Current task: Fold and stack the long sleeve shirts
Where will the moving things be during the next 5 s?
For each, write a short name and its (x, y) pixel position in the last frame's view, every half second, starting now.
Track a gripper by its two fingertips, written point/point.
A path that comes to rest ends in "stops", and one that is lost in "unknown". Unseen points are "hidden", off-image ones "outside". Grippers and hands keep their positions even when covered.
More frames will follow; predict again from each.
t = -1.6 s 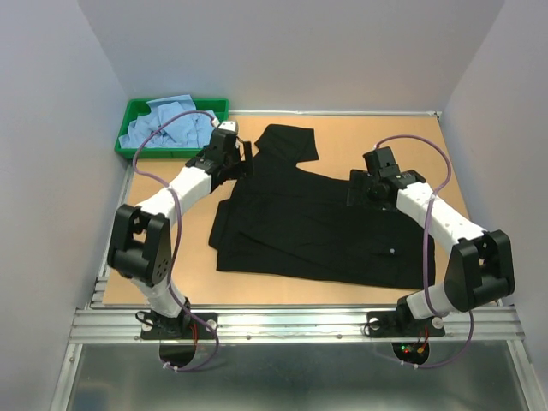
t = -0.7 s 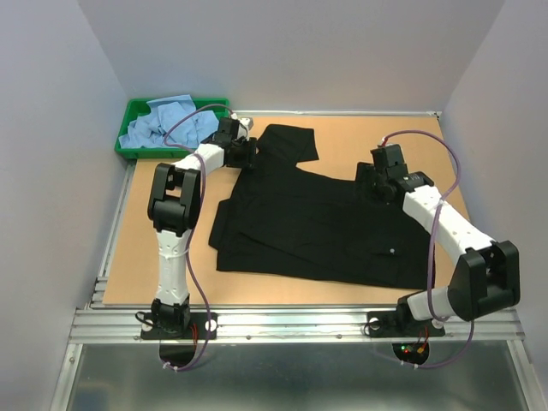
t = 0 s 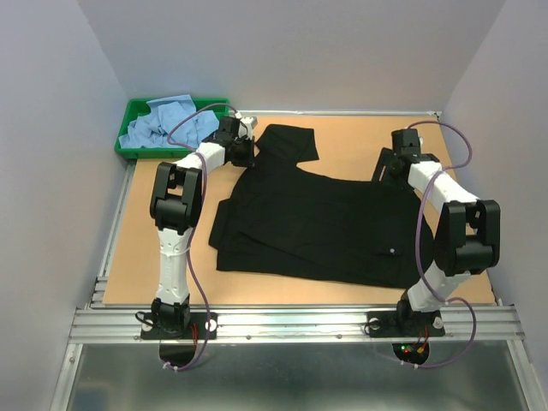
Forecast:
robot's left gripper: (256, 166)/(256, 166) (256, 168)/(256, 168) (255, 168)/(255, 168) (255, 168)/(255, 168) (251, 157)/(251, 157) (244, 157)/(244, 157) (240, 180)/(240, 180) (232, 200)/(235, 200) (218, 191)/(240, 189) (227, 184)/(248, 181) (227, 182)/(249, 179)
robot's right gripper: (380, 181)/(401, 188) (409, 179)/(421, 183) (404, 181)/(412, 182) (403, 179)/(404, 180) (408, 174)/(408, 174) (411, 174)/(411, 174) (415, 190)/(415, 190) (415, 212)/(416, 213) (409, 202)/(422, 213) (361, 195)/(375, 199) (354, 211)/(369, 214)

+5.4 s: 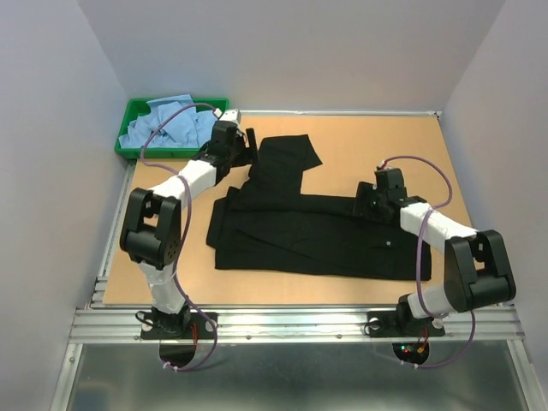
black long sleeve shirt: (313, 224) (313, 224) (313, 224) (313, 226) (317, 230) (317, 230) (322, 228) (325, 224) stops
robot's left gripper: (237, 157)/(259, 154) (248, 161)/(266, 159) (259, 168)/(265, 167) (265, 168)/(265, 168) (263, 208)/(267, 208) (243, 208)/(264, 207) (235, 195)/(252, 189) (226, 191)/(242, 182) (242, 160)/(260, 156) (255, 169)/(266, 168) (268, 170)/(268, 170)
robot's right gripper: (353, 211)/(372, 215) (351, 197)/(375, 202) (352, 195)/(376, 200) (354, 196)/(378, 201) (356, 197)/(380, 200) (364, 207)/(386, 214) (373, 213)/(393, 224) (374, 196)/(394, 205) (369, 170)/(393, 178) (364, 182)/(387, 188) (362, 186)/(385, 191)

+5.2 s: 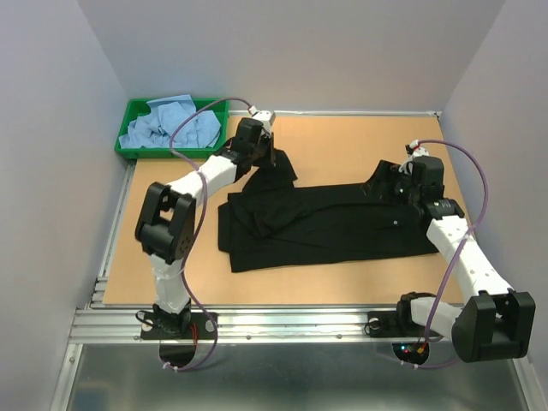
black long sleeve shirt: (325, 222) (328, 225) (326, 229) (326, 228) (326, 224) (324, 211) stops
robot's left gripper: (276, 158)/(276, 158) (321, 221)/(327, 230) (281, 201)/(303, 215) (252, 194)/(274, 195) (239, 193)/(261, 189) (236, 185)/(257, 179) (224, 174)/(247, 172) (216, 197)/(240, 196) (216, 193)/(240, 192) stops
robot's right gripper: (362, 186)/(384, 192) (368, 183)/(392, 189) (362, 193)/(384, 200) (359, 196)/(380, 203) (360, 188)/(379, 194) (352, 171)/(372, 176) (329, 209)/(347, 210) (323, 232)/(337, 232) (326, 235)/(332, 235) (328, 234)/(328, 234) (322, 238)/(334, 236)

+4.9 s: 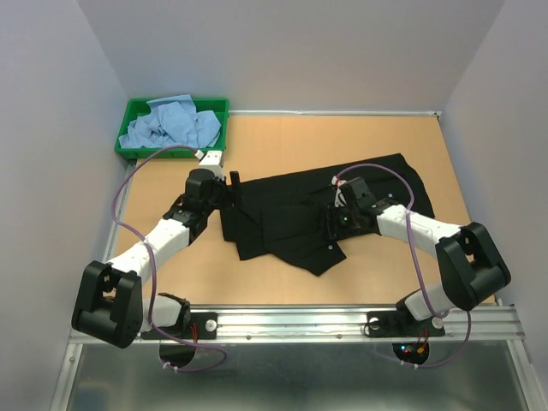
robot's left gripper: (218, 191)/(242, 192) (219, 191)/(243, 192) (220, 191)/(244, 193) (220, 191)/(244, 193) (215, 194)/(239, 193) (188, 191)/(215, 186) (179, 199)/(206, 193) (178, 199)/(205, 192) (184, 198)/(210, 193) (199, 201)/(225, 199) (207, 203)/(231, 203)
robot's right gripper: (322, 238)/(334, 236) (319, 240)/(332, 236) (316, 241)/(326, 236) (320, 238)/(320, 238) (320, 222)/(320, 222) (328, 224)/(328, 224) (339, 237)/(339, 237) (356, 250)/(356, 250) (344, 228)/(344, 228) (332, 176)/(332, 176) (371, 169)/(371, 169)

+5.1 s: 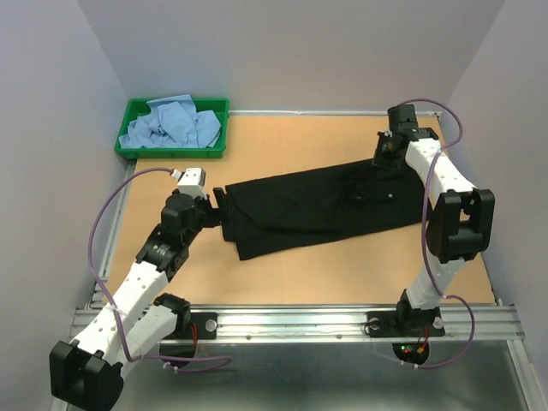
robot's left gripper: (207, 203)/(232, 203) (213, 200)/(237, 201) (213, 200)/(238, 201) (212, 200)/(237, 201) (212, 200)/(237, 201) (216, 198)/(240, 199) (216, 198)/(240, 198) (216, 197)/(240, 198) (224, 199)/(247, 199) (263, 181)/(275, 179) (266, 200)/(272, 198)
robot's right gripper: (377, 168)/(377, 168) (385, 174)/(385, 174) (391, 160)/(391, 160) (396, 162)/(396, 162) (393, 164)/(407, 167) (401, 172)/(413, 180) (398, 171)/(405, 178) (395, 178)/(403, 185) (391, 169)/(400, 177) (315, 172)/(323, 178) (281, 193)/(288, 198)

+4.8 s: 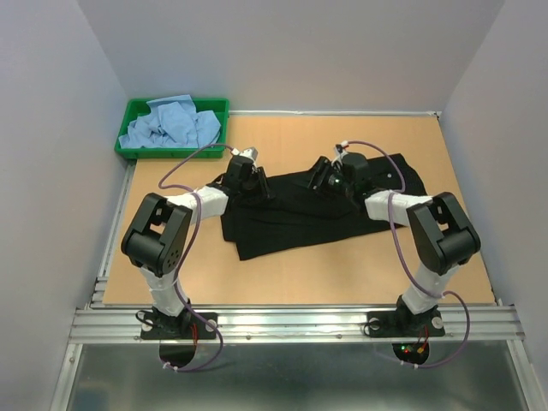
black long sleeve shirt: (325, 205) (325, 205) (325, 205) (325, 205) (325, 205) (328, 205) (329, 234) (328, 230) (328, 231) (323, 225) (318, 219)
robot's left gripper: (268, 196)/(275, 194) (262, 204)/(268, 201) (260, 203)/(265, 200) (241, 192)/(262, 185) (235, 217)/(256, 211) (242, 196)/(263, 191) (261, 158)/(281, 157) (262, 149)/(284, 148) (221, 171)/(246, 166) (201, 205)/(226, 199) (200, 204)/(225, 197)
robot's right gripper: (291, 182)/(299, 187) (288, 206)/(295, 211) (332, 205)/(338, 211) (358, 176)/(369, 180) (359, 198)/(372, 201) (348, 220)/(362, 222) (324, 263)/(338, 262) (314, 232)/(335, 224) (297, 205)/(318, 191) (276, 196)/(294, 182) (278, 171)/(300, 164)

